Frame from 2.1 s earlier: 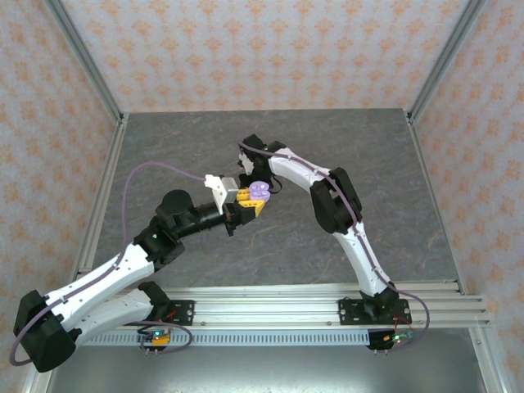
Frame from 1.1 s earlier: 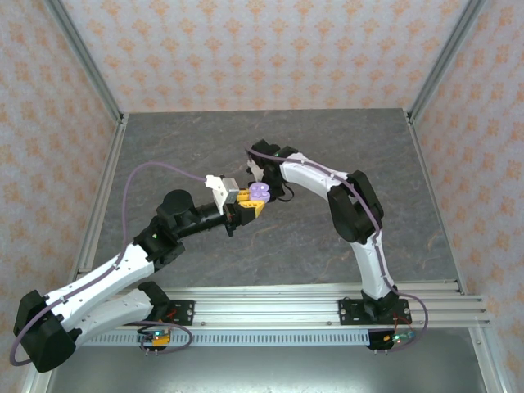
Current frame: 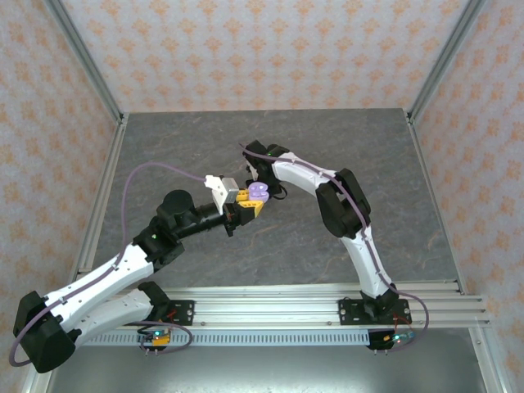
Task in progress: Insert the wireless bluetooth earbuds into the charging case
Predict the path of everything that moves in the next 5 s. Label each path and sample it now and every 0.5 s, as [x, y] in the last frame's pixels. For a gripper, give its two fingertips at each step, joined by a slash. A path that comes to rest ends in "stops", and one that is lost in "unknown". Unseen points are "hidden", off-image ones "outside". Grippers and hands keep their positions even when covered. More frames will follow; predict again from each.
purple charging case: [258, 192] [258, 192] [257, 192] [257, 193] [257, 193] [257, 192] [259, 192] [261, 187] [262, 185] [263, 181] [265, 177]
purple earbud: hidden hidden hidden hidden hidden hidden [271, 196] [282, 186] [285, 168] [279, 168] [273, 169]
robot's left gripper: [259, 197]/[261, 201] [259, 197]/[261, 201] [258, 197]/[261, 202] [258, 197]/[261, 202] [258, 197]/[260, 202] [258, 197]/[260, 202] [259, 196]/[262, 201] [261, 192]/[265, 195] [263, 189]/[267, 193] [265, 185]/[269, 188] [267, 180]/[271, 183]
robot's right gripper: [258, 200]/[258, 200] [258, 198]/[260, 197] [246, 188]/[256, 187] [249, 195]/[257, 194] [250, 196]/[258, 194] [253, 195]/[257, 194] [270, 193]/[274, 193] [283, 183]/[286, 184] [286, 161]/[290, 163] [288, 147]/[291, 147] [271, 158]/[274, 157]

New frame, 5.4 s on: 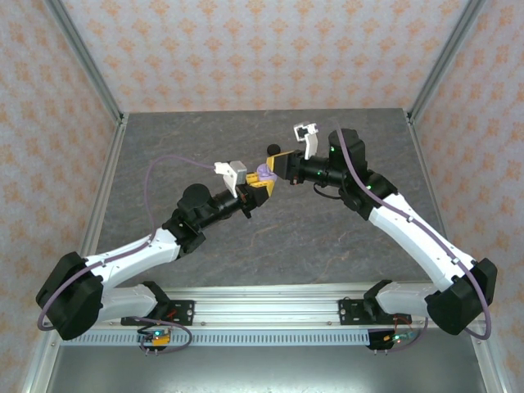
robot's right gripper: [269, 161]/[272, 160] [267, 163]/[270, 161] [268, 166]/[270, 164] [265, 172]/[272, 168] [265, 172]/[276, 167] [271, 172]/[276, 170] [271, 174]/[275, 172] [269, 173]/[271, 172] [268, 175]/[271, 173] [264, 180]/[270, 176] [271, 173]/[284, 167]

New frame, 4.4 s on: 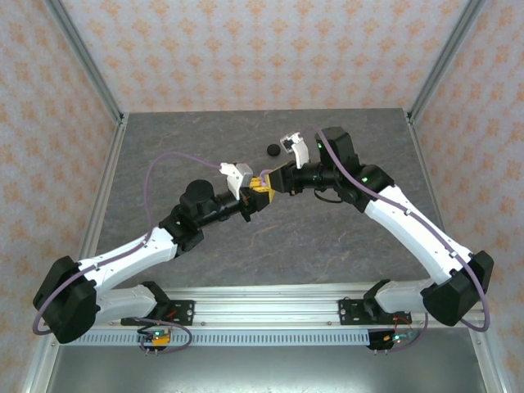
purple charging case: [267, 179] [265, 177] [256, 180] [243, 184] [235, 187] [233, 187] [232, 186] [232, 187] [234, 187] stops
purple earbud: hidden hidden [258, 181] [247, 185] [240, 188] [237, 188] [237, 187] [237, 187] [238, 188] stops
robot's left gripper: [270, 183]/[274, 187] [268, 181]/[272, 185] [258, 183]/[262, 187] [244, 188]/[249, 193] [235, 191]/[240, 196] [233, 191]/[239, 196] [232, 190]/[238, 195] [232, 190]/[238, 195] [234, 191]/[240, 195] stops
robot's right gripper: [265, 179]/[269, 177] [266, 177]/[278, 171] [288, 159]/[305, 158] [268, 181]/[278, 180] [241, 193]/[248, 193] [227, 197]/[234, 196] [227, 203]/[234, 200] [232, 201]/[234, 200] [274, 205]/[276, 204] [285, 213]/[287, 212] [285, 215]/[289, 214]

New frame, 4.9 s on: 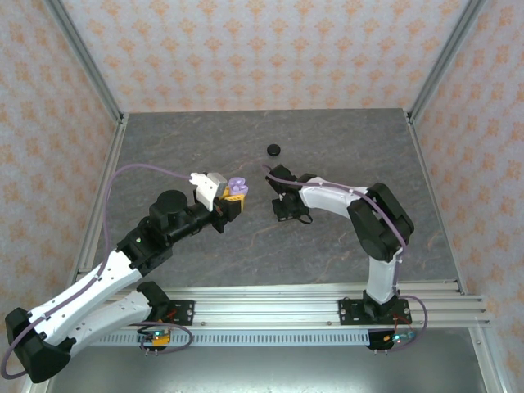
robot's right gripper: [285, 214]/[288, 214] [281, 209]/[293, 207] [279, 206]/[289, 204] [281, 206]/[289, 205] [281, 208]/[289, 207] [281, 208]/[289, 207] [282, 208]/[289, 207] [282, 209]/[289, 208] [283, 210]/[289, 209] [285, 210]/[289, 209] [287, 198]/[291, 198]

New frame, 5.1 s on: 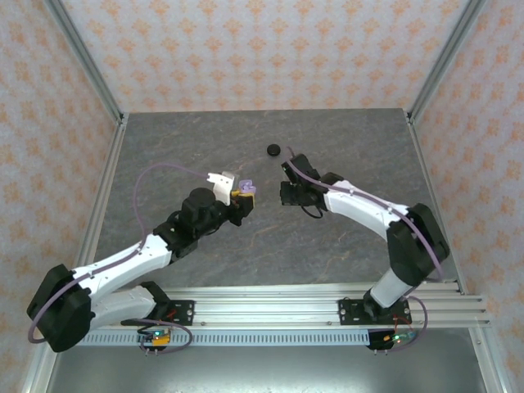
purple charging case: [246, 188] [250, 182] [254, 182] [255, 183] [255, 183] [255, 184] [255, 184] [257, 187] [258, 190] [259, 193] [260, 196]
purple earbud: [251, 188] [254, 183] [258, 183] [258, 183] hidden hidden hidden hidden [263, 192] hidden hidden
robot's left gripper: [247, 192]/[253, 195] [251, 186]/[257, 188] [256, 186]/[261, 189] [258, 186]/[263, 190] [258, 186]/[263, 190] [259, 187]/[264, 191] [258, 188]/[263, 192] [258, 188]/[263, 192] [258, 190]/[263, 194] [263, 197]/[268, 202] [264, 199]/[269, 206]
robot's right gripper: [286, 194]/[290, 195] [277, 174]/[281, 174] [264, 170]/[268, 169] [258, 175]/[261, 174] [257, 175]/[260, 174] [257, 175]/[260, 175] [257, 178]/[260, 177] [255, 182]/[263, 180] [260, 179]/[270, 177] [266, 169]/[270, 168] [262, 184]/[265, 183]

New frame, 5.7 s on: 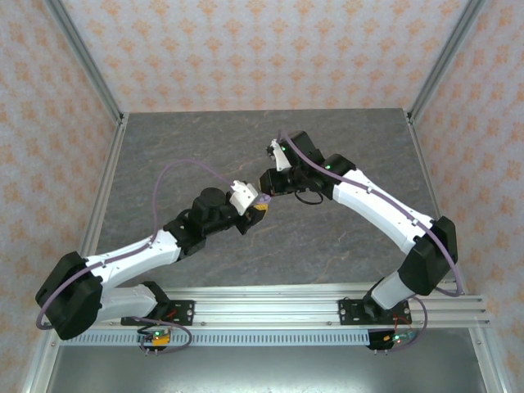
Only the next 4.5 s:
purple charging case: [262, 200] [258, 189] [259, 186] [263, 189] [268, 193] stops
robot's left gripper: [261, 199]/[266, 205] [259, 191]/[265, 196] [253, 181]/[259, 181] [266, 192]/[271, 191] [268, 194]/[276, 192] [260, 194]/[274, 193] [230, 175]/[250, 176] [186, 172]/[209, 175] [153, 182]/[180, 181] [150, 188]/[180, 186]
robot's right gripper: [262, 186]/[265, 186] [274, 184]/[278, 183] [309, 182]/[314, 183] [311, 187]/[317, 188] [310, 189]/[316, 190] [311, 188]/[318, 189] [332, 183]/[342, 184] [358, 177]/[369, 179] [379, 184]/[394, 190] [373, 183]/[391, 190]

